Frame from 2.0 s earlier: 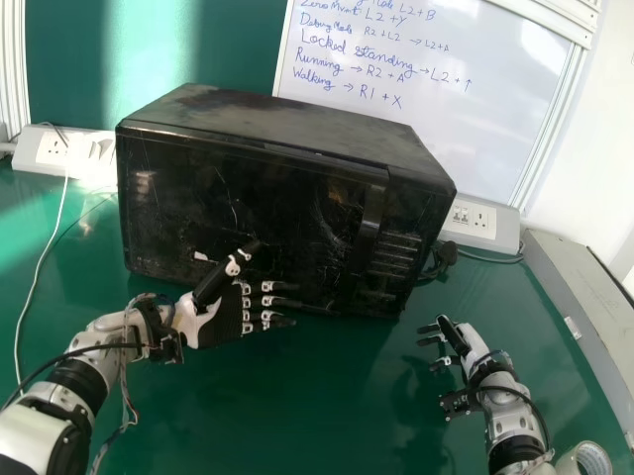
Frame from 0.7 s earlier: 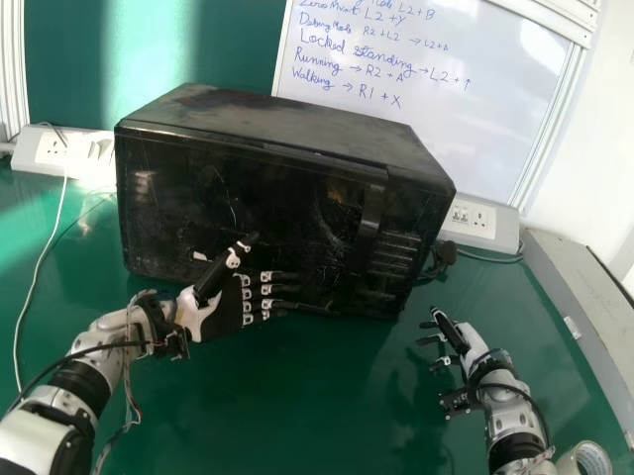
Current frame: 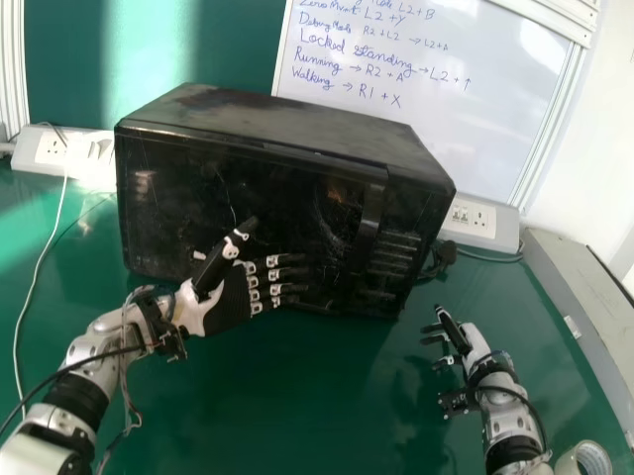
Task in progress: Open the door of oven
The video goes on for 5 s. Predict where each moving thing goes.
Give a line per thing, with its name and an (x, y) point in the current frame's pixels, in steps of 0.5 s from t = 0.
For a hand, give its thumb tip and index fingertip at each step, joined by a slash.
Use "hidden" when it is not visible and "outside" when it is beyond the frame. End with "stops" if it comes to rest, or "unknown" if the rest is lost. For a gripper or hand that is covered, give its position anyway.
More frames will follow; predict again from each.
left robot hand: (257, 219)/(305, 257) (257, 210)/(304, 244) (261, 212)/(306, 241) (275, 202)/(317, 230) (281, 185)/(326, 215) (297, 181)/(337, 213) (311, 192)/(341, 224) (319, 207)/(341, 235) (328, 220)/(343, 243) (336, 225)/(348, 246) (348, 224)/(359, 250)

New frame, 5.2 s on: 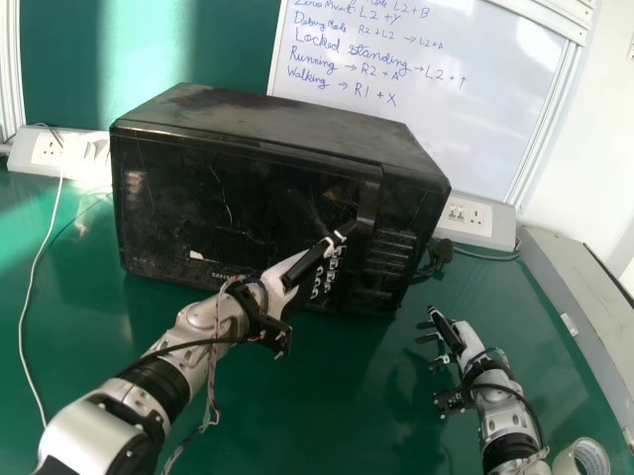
black oven door: (244, 218) (244, 218) (244, 218) (247, 219) (248, 221) (254, 223) (259, 224) (261, 225) (263, 226) stops
left robot hand: (355, 222)/(365, 251) (356, 216)/(368, 249) (357, 214)/(372, 251) (360, 214)/(376, 253) (361, 217)/(378, 257) (368, 220)/(383, 262) (373, 223)/(386, 266) (374, 225)/(387, 268) (375, 227)/(387, 271) (376, 231)/(387, 274) (377, 235)/(387, 277)

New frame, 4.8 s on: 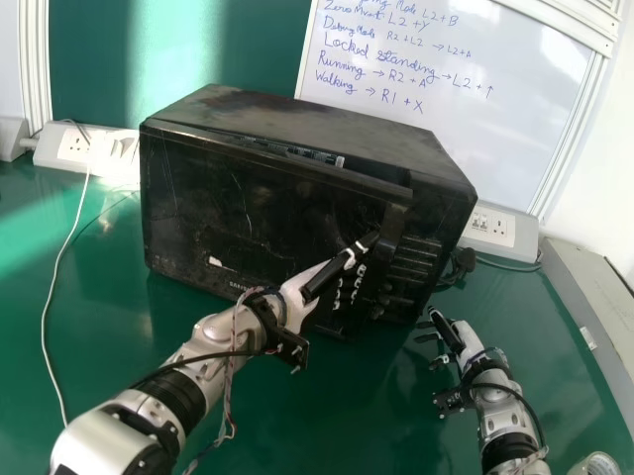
black oven door: (266, 229) (266, 230) (264, 232) (263, 233) (261, 235) (259, 237) (253, 242) (249, 245) (243, 249) (237, 253) (223, 257)
left robot hand: (377, 233)/(387, 275) (374, 238)/(385, 280) (370, 243)/(382, 286) (369, 247)/(379, 290) (367, 254)/(375, 299) (362, 260)/(368, 310) (348, 265)/(354, 320) (335, 270)/(343, 327) (317, 277)/(328, 335) (295, 283)/(311, 340) (270, 280)/(291, 341)

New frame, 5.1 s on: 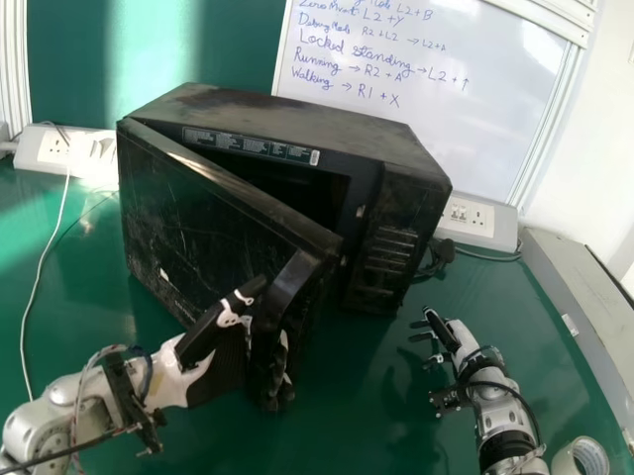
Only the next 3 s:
black oven door: (220, 257) (211, 260) (206, 267) (200, 269) (181, 270) (151, 274) (119, 279)
left robot hand: (266, 279)/(286, 341) (246, 286)/(268, 348) (209, 296)/(232, 360) (184, 301)/(208, 368) (155, 300)/(182, 364) (111, 310)/(137, 363) (61, 288)/(79, 336)

